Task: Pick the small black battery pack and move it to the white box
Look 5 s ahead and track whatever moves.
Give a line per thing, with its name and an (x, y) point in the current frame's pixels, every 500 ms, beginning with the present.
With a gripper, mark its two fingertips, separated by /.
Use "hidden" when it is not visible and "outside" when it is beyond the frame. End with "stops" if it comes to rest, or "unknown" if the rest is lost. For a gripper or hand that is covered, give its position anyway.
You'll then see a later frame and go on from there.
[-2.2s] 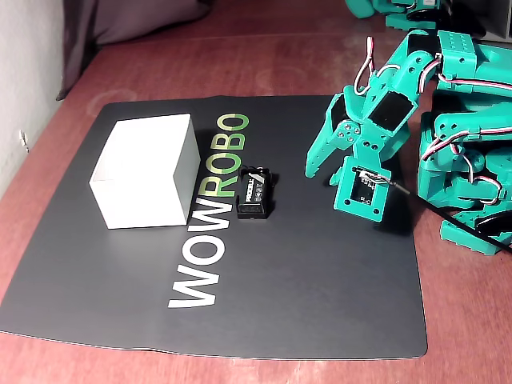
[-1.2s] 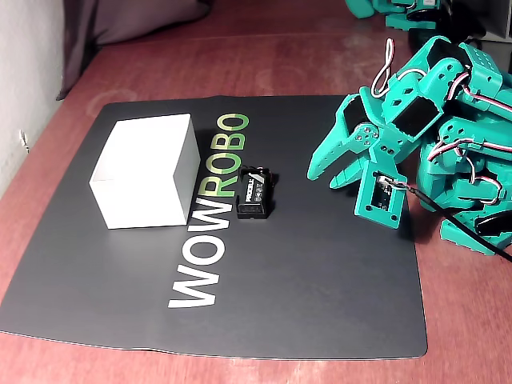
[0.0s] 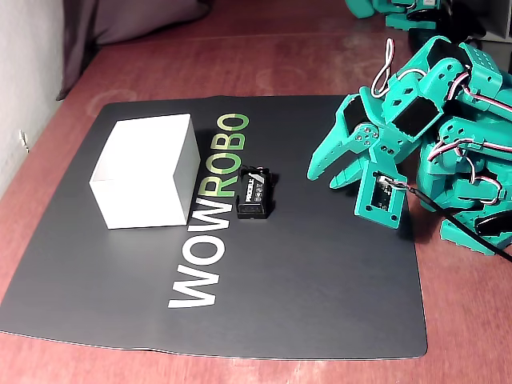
gripper: (320, 187)/(319, 176) (320, 187)/(319, 176) (320, 187)/(319, 176) (320, 187)/(319, 176) (314, 174)/(313, 164) (290, 168)/(289, 158) (263, 160)/(262, 149) (273, 160)/(276, 138) (265, 172)/(268, 150) (249, 183)/(254, 161) (260, 192)/(263, 170)

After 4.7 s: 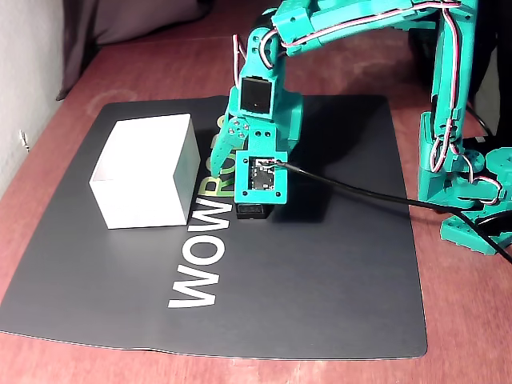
small black battery pack: (254, 193) (254, 193) (254, 193) (254, 193) (254, 193) (254, 193) hidden hidden hidden hidden (234, 180)
gripper: (249, 189)/(252, 167) (261, 192)/(263, 170) (270, 204)/(272, 182) (258, 204)/(260, 181) (257, 204)/(259, 181) (252, 205)/(254, 183) (259, 208)/(261, 188) (259, 208)/(261, 194) (255, 207)/(256, 194) (233, 193)/(235, 181) (236, 193)/(238, 182)

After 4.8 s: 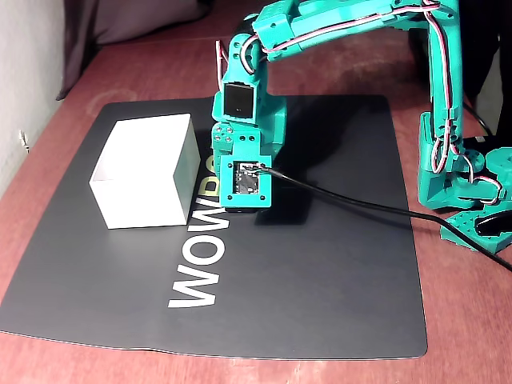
small black battery pack: (240, 186) (225, 170) (193, 153) (152, 137) (133, 133) (130, 136) (128, 152) (130, 176) stops
white box: (146, 172) (146, 172) (146, 172) (146, 172) (146, 172) (146, 172) (146, 172) (131, 170) stops
gripper: (236, 193)/(238, 182) (223, 182)/(225, 170) (183, 143)/(186, 131) (141, 125)/(145, 113) (117, 133)/(122, 122) (128, 143)/(132, 131) (128, 143)/(133, 128) (135, 146)/(142, 124) (165, 137)/(170, 115) (243, 147)/(243, 124) (290, 170)/(289, 153)

